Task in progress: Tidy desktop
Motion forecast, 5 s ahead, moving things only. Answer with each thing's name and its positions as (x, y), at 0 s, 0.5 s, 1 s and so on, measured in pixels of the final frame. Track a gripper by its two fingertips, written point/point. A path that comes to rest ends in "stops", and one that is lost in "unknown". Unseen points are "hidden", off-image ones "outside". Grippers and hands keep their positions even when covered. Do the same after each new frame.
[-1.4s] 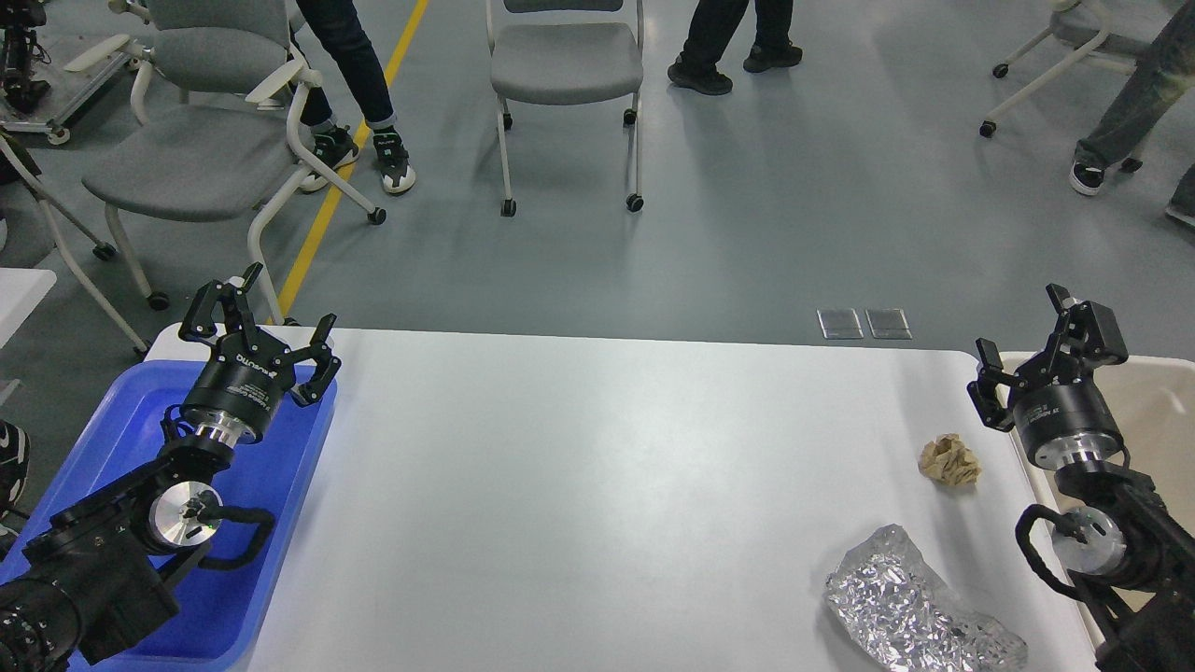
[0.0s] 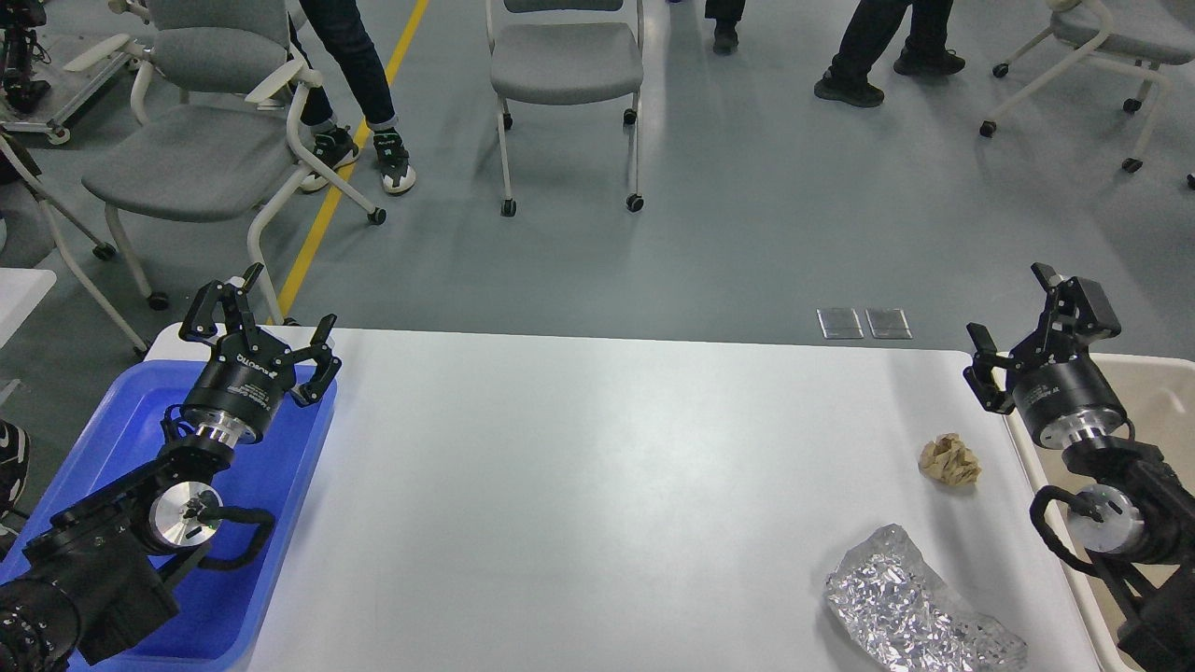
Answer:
crumpled aluminum foil tray: (917, 612) (917, 612) (917, 612) (917, 612) (917, 612) (917, 612) (912, 618) (909, 611) (920, 545) (935, 466) (971, 395)
robot's right gripper: (1055, 263)/(992, 317) (1014, 256)/(964, 319) (951, 297)/(948, 364) (876, 428)/(917, 452) (872, 540)/(924, 527) (904, 583)/(958, 556) (917, 579)/(917, 579) (917, 573)/(917, 573) (918, 499)/(918, 499) (939, 419)/(939, 419) (983, 352)/(983, 352)

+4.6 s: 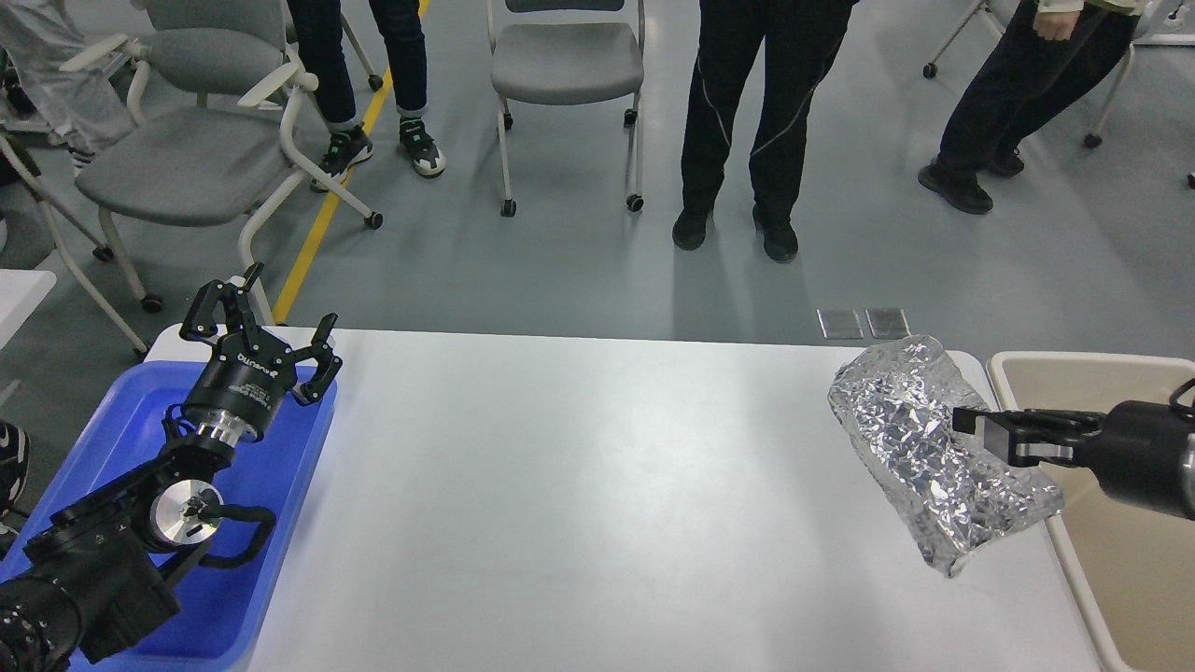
crumpled aluminum foil tray: (937, 452) (978, 383) (1071, 372) (1152, 427) (1158, 471) (1161, 479) hidden hidden hidden hidden hidden
robot's right gripper: (942, 402)/(942, 402) (998, 343)/(998, 343) (1108, 371)/(1108, 371) outside outside outside outside outside outside outside (1161, 283)/(1080, 335)

